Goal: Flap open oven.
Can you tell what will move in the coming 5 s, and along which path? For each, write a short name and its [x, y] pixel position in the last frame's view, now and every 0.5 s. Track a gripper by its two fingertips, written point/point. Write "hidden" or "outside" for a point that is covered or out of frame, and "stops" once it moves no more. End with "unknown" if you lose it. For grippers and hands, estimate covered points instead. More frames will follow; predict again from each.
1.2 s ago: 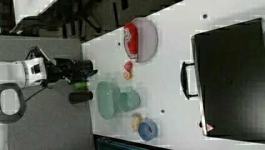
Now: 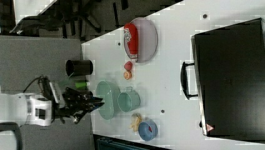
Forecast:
black robot gripper: [103, 99]/[104, 103] [129, 96]/[131, 100] [153, 92]/[152, 95] [176, 88]/[171, 91] [192, 85]/[184, 87] [194, 84]/[186, 85] [190, 82]/[183, 83] [179, 79]/[174, 80] [172, 78]/[165, 79] [164, 76]/[157, 77] [150, 74]/[144, 75]

